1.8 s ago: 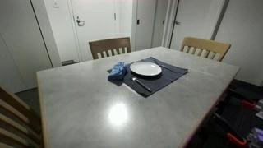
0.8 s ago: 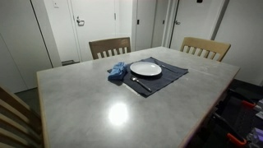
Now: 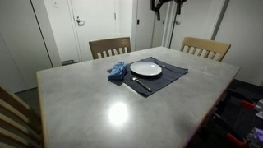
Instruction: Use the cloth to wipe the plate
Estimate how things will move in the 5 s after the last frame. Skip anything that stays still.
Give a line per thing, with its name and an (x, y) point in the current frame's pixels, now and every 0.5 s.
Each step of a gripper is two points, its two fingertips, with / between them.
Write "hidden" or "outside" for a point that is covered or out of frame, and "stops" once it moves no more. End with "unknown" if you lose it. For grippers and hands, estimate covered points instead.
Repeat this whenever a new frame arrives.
gripper: (177, 14)/(159, 19) (176, 15)/(158, 20) (157, 28)/(141, 27) (142, 41)/(126, 37) (132, 49)/(116, 45) (130, 58)/(114, 55) (128, 68)/(112, 66) (129, 71)/(114, 69) (127, 72)/(111, 71) (125, 73)/(114, 72) (122, 73)/(120, 73)

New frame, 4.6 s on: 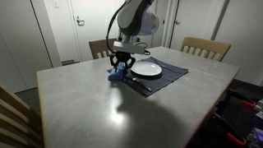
blue cloth: (118, 72) (118, 70) (118, 69) (120, 66) (129, 59) (138, 54) (143, 61) (148, 68) (147, 69) stops
gripper: (124, 73)/(116, 72) (122, 73)/(120, 73) (120, 71)/(119, 71) (120, 64)/(118, 63) (127, 54)/(126, 54) (140, 53)/(139, 53) (146, 62)/(145, 62) (148, 66)/(147, 66) (147, 67)/(146, 67) (147, 71)/(146, 70) (149, 73)/(148, 72)

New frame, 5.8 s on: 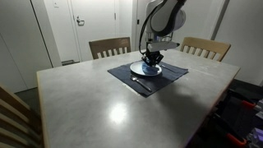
blue cloth: (151, 68) (153, 67) (151, 66) (145, 66) (142, 66) (143, 68) (146, 69) (152, 70) (153, 68) (152, 67) (148, 67)
gripper: (152, 71)/(151, 71) (155, 68)/(154, 69) (152, 68)/(151, 68) (147, 68)/(146, 68) (139, 69)/(138, 68) (138, 71)/(137, 70) (150, 74)/(149, 74) (153, 74)/(152, 74) (155, 71)/(154, 71) (154, 70)/(153, 69) (151, 69)/(149, 69)

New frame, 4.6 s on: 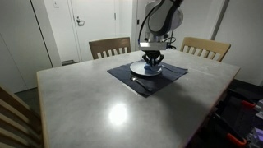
blue cloth: (152, 67) (147, 67) (148, 68) (151, 70) (156, 69) (153, 68) (151, 67) (146, 66) (143, 66) (142, 67) (147, 69)
gripper: (153, 69)/(152, 69) (150, 70)/(149, 70) (147, 71)/(146, 71) (154, 74)/(153, 73) (159, 72)/(158, 72) (155, 71)/(154, 71) (153, 70)/(152, 70) (148, 69)/(147, 69) (144, 69)/(143, 69) (144, 70)/(143, 70) (149, 73)/(148, 73)

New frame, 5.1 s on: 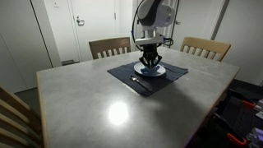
blue cloth: (150, 70) (157, 69) (158, 68) (153, 67) (146, 66) (140, 66) (142, 68) (153, 69) (158, 67) (153, 64) (141, 54)
gripper: (152, 74)/(151, 74) (161, 72)/(160, 72) (161, 70)/(160, 70) (155, 67)/(154, 68) (147, 67)/(146, 67) (141, 68)/(140, 68) (142, 72)/(141, 71) (158, 72)/(157, 73) (163, 69)/(162, 69) (154, 65)/(153, 66) (143, 53)/(142, 53)

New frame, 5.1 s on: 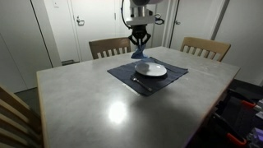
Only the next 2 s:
blue cloth: (139, 52) (124, 53) (120, 66) (120, 72) (120, 72)
gripper: (141, 51)/(140, 51) (125, 51)/(124, 51) (122, 62)/(121, 62) (122, 69)/(120, 69) (123, 66)/(118, 67)

